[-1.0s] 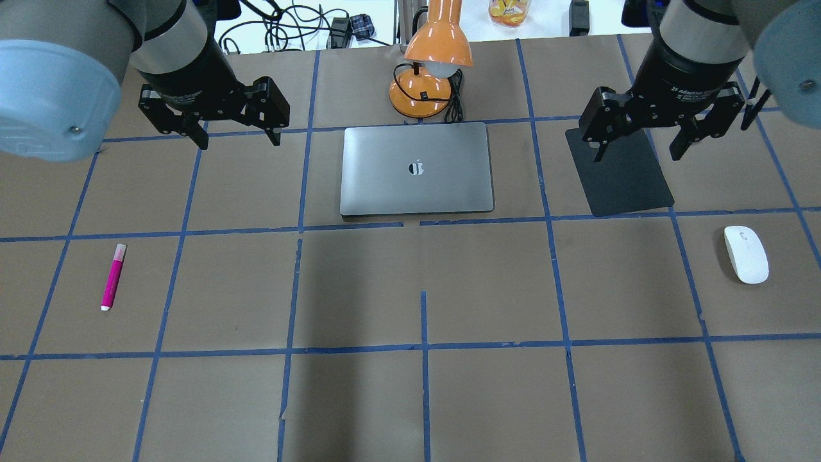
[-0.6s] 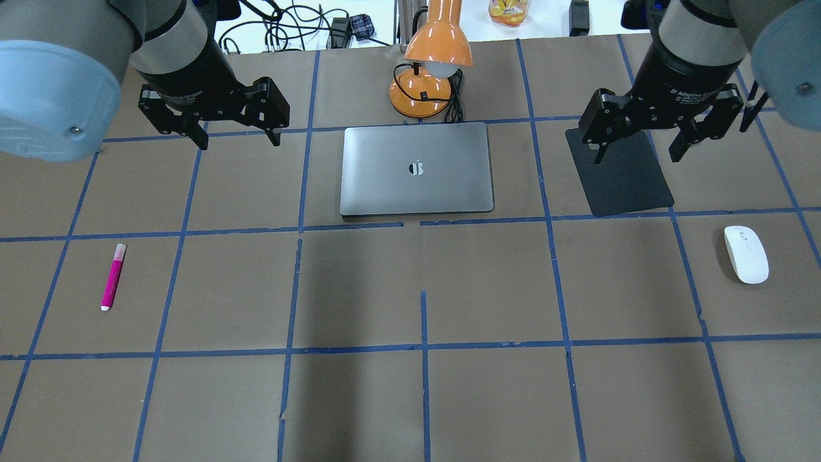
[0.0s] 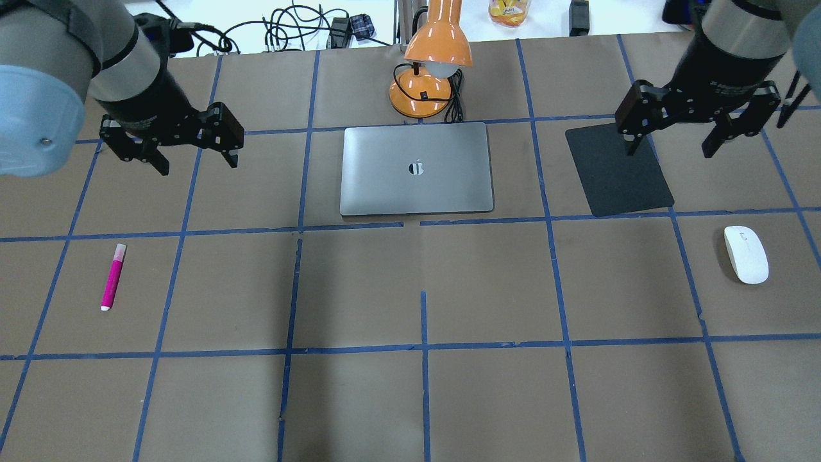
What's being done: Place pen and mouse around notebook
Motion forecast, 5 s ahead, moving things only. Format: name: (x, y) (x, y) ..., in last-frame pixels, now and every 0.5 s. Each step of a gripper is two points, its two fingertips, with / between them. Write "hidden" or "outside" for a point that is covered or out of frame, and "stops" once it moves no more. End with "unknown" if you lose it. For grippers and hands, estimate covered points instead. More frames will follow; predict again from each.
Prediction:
pink marker pen: (113, 277) (113, 277) (113, 277) (113, 277) (113, 277) (175, 269) (249, 258) (323, 251) (398, 269) (433, 273) (426, 278)
white computer mouse: (745, 254) (745, 254) (745, 254) (745, 254) (745, 254) (745, 254) (745, 254) (745, 254) (748, 252) (749, 238) (705, 186)
robot's left gripper: (171, 169)/(234, 163) (113, 229)/(164, 224) (85, 266)/(129, 266) (94, 275)/(133, 273) (108, 276)/(127, 275) (123, 273)/(131, 270) (213, 250)/(220, 245) (321, 253)/(325, 246) (396, 270)/(398, 263) (429, 279)/(431, 272) (421, 282)/(423, 274)
robot's right gripper: (630, 150)/(701, 152) (712, 146)/(781, 150) (763, 157)/outside (745, 197)/(797, 197) (727, 225)/(775, 224) (721, 237)/(768, 236) (717, 245)/(763, 244) (718, 248)/(758, 247) (725, 248)/(754, 247) (728, 230)/(758, 229) (682, 181)/(712, 178)

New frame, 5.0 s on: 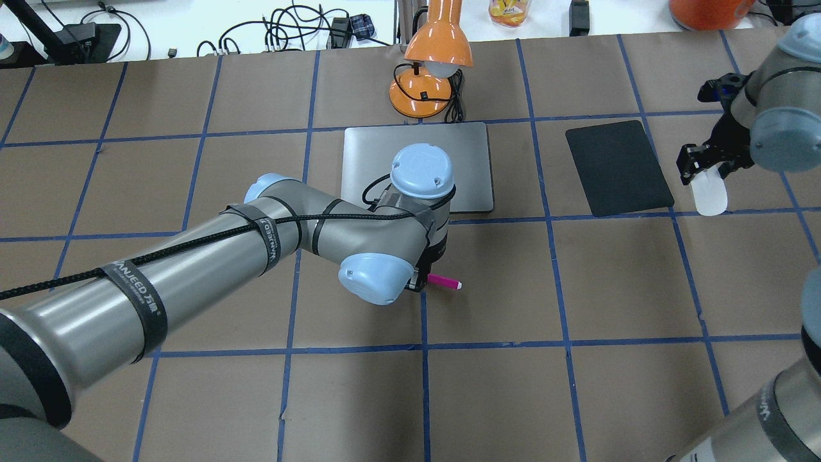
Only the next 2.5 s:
white computer mouse: (707, 187) (654, 156) (620, 157) (613, 158) stops
robot's left gripper: (421, 282)/(423, 274) (418, 282)/(421, 274) (405, 271)/(423, 239) (356, 218)/(404, 193) (260, 177)/(322, 169) (225, 163)/(287, 162)
robot's right gripper: (684, 182)/(714, 180) (615, 143)/(643, 141) (595, 151)/(621, 149) (596, 154)/(635, 152) (615, 136)/(664, 134) (614, 134)/(677, 138)

